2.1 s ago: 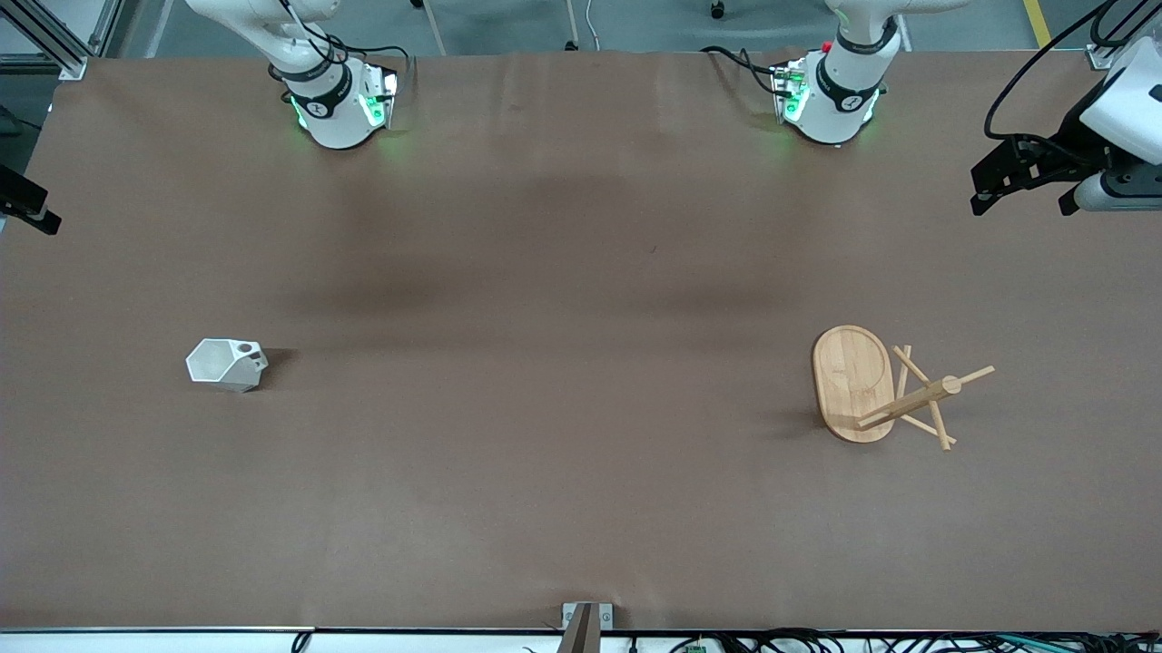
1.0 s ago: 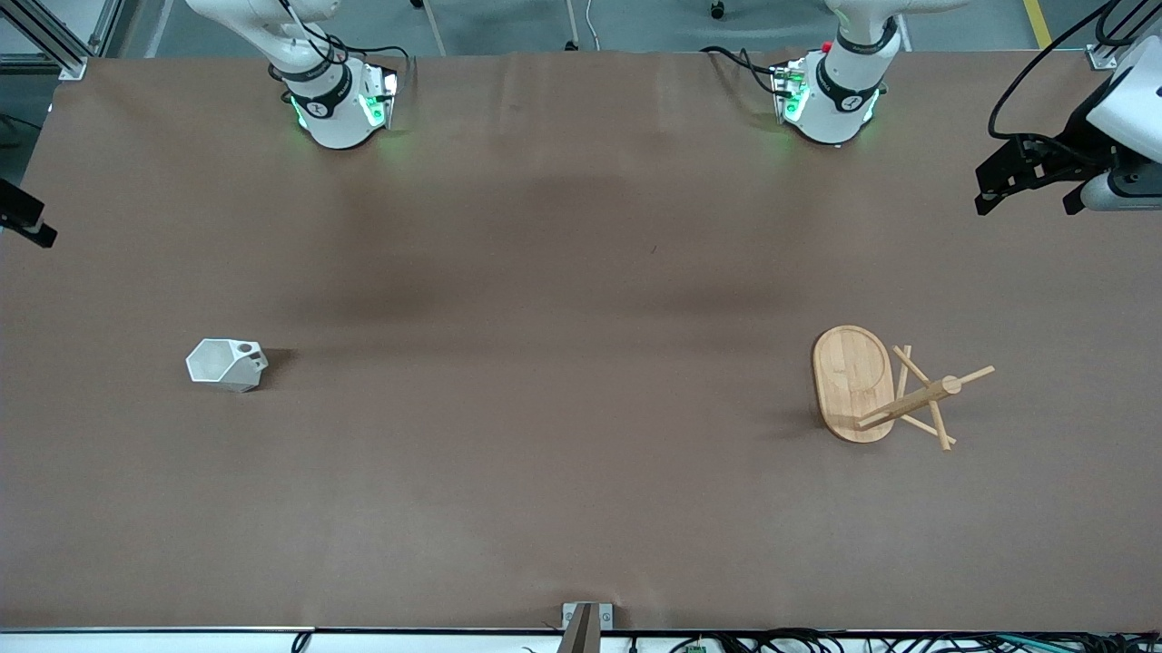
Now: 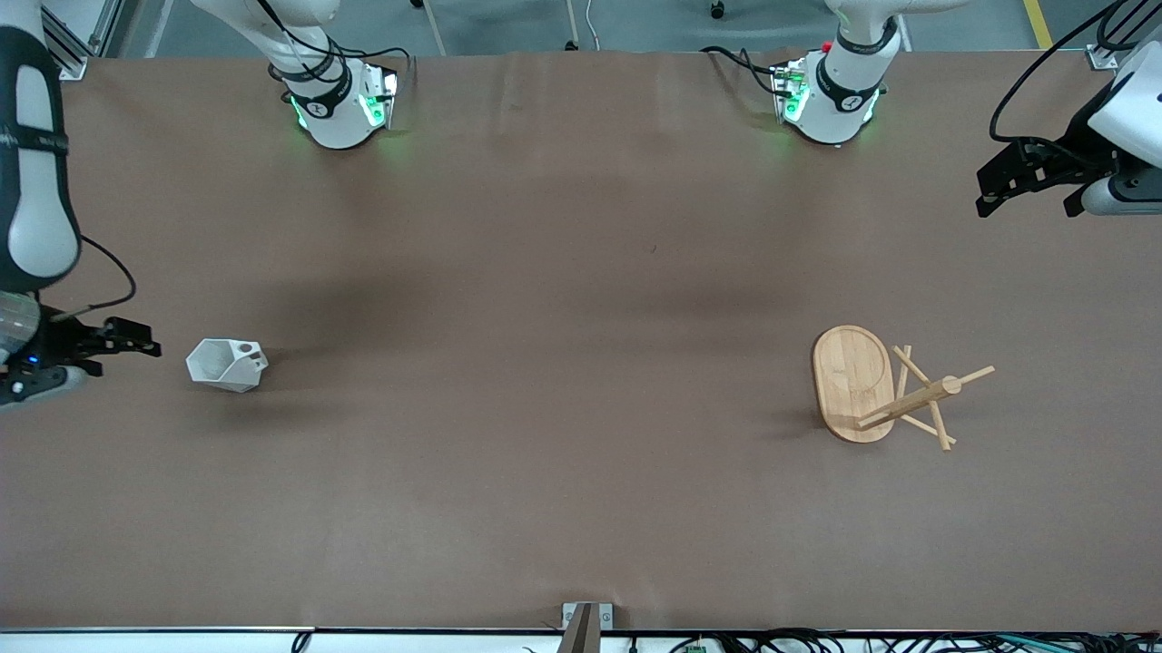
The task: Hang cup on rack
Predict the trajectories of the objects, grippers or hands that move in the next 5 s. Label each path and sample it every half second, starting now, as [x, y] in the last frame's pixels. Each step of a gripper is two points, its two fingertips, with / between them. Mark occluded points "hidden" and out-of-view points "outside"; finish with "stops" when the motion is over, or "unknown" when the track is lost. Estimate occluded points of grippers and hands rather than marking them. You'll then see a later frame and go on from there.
white faceted cup: [227, 365] [227, 365] [227, 365] [230, 364] [239, 356] [284, 337] [346, 335] [420, 320] [474, 292] [527, 264] [545, 251]
robot's left gripper: [983, 211]/[1064, 211] [983, 211]/[1065, 211] [984, 211]/[1065, 211] [988, 212]/[1070, 211] [991, 212]/[1072, 211] [992, 213]/[1074, 211] [993, 212]/[1075, 211] [957, 209]/[1037, 214] [759, 187]/[830, 216] [596, 152]/[647, 196] [579, 167]/[615, 217]
robot's right gripper: [98, 367]/[153, 349] [152, 373]/[199, 352] [176, 375]/[213, 358] [198, 372]/[201, 371] [206, 364]/[208, 363] [258, 347]/[259, 346] [327, 345]/[327, 344] [401, 327]/[401, 326] [471, 297]/[471, 296] [521, 267]/[522, 266] [529, 258]/[529, 257]

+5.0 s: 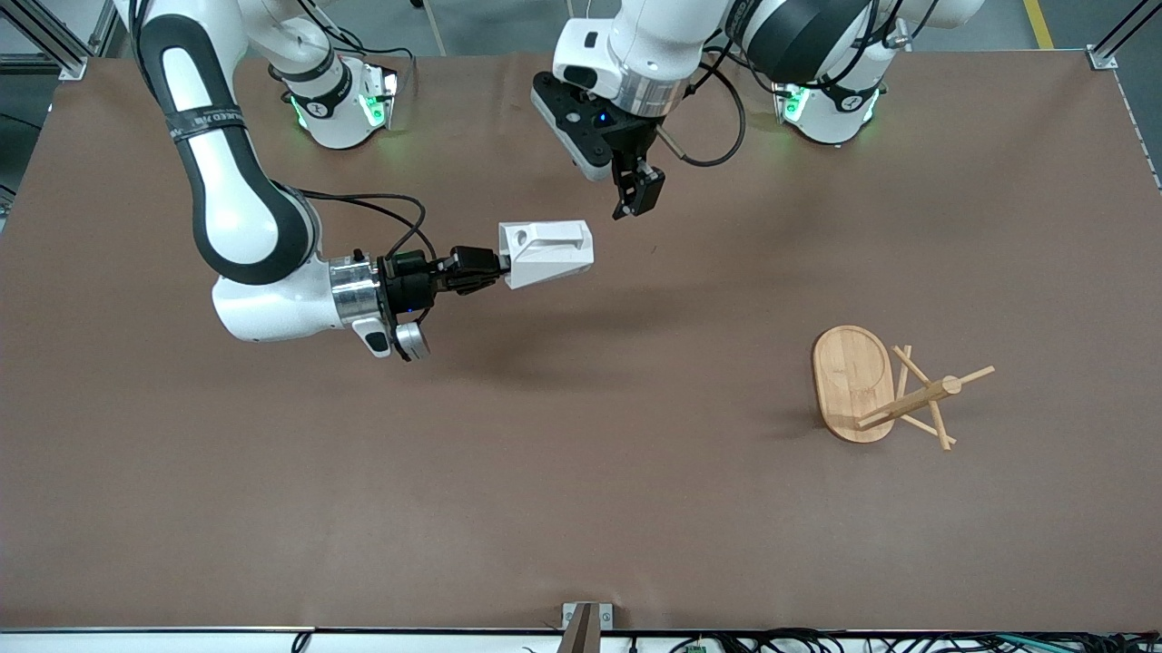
white faceted cup: [545, 252] [552, 238] [557, 229] [561, 227] [561, 227] [565, 228] [609, 254] [654, 279] [717, 306] [806, 336] [844, 370]
robot's left gripper: [580, 165]/[616, 215] [573, 178]/[605, 230] [570, 185]/[598, 238] [568, 199]/[595, 252] [575, 196]/[600, 249] [583, 206]/[600, 245] [592, 216]/[613, 254] [616, 230]/[648, 263] [722, 269]/[763, 294] [797, 296]/[840, 313] [824, 334]/[864, 346]
robot's right gripper: [528, 260]/[528, 259] [536, 248]/[536, 247] [539, 240]/[539, 239] [544, 237]/[544, 236] [545, 237]/[546, 236] [546, 237]/[547, 236] [545, 240]/[549, 234] [488, 267]/[505, 243] [341, 285]/[374, 256] [177, 290]/[233, 267] [11, 287]/[95, 271]

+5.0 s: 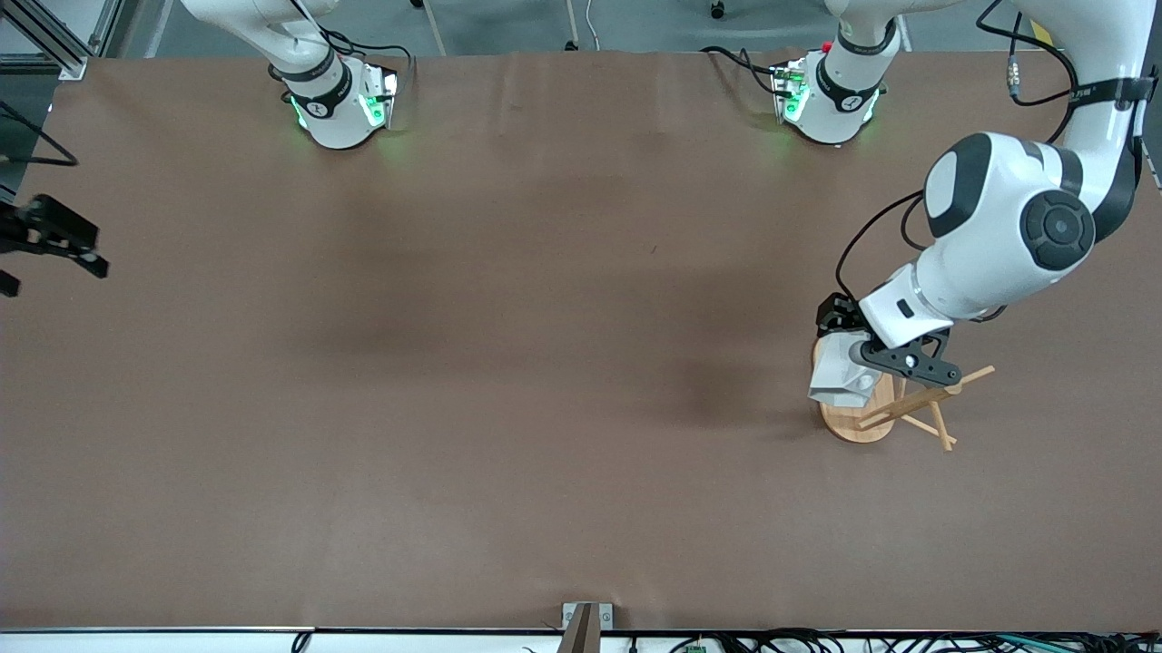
white faceted cup: [842, 370] [857, 374] [867, 372] [880, 373] [891, 381] stops
robot's left gripper: [823, 332]/[863, 344] [836, 339]/[876, 350] [855, 337]/[894, 351] [868, 333]/[906, 350] [875, 349]/[915, 367] [899, 354]/[956, 377] [918, 350]/[980, 361] [951, 318]/[1023, 329] [1012, 277]/[1097, 283] [1018, 222]/[1105, 227] [1005, 195]/[1091, 199]
robot's right gripper: [22, 289]/[104, 272] outside/[50, 256] outside/[56, 248] outside/[63, 235] outside/[60, 232] outside/[62, 228] stops

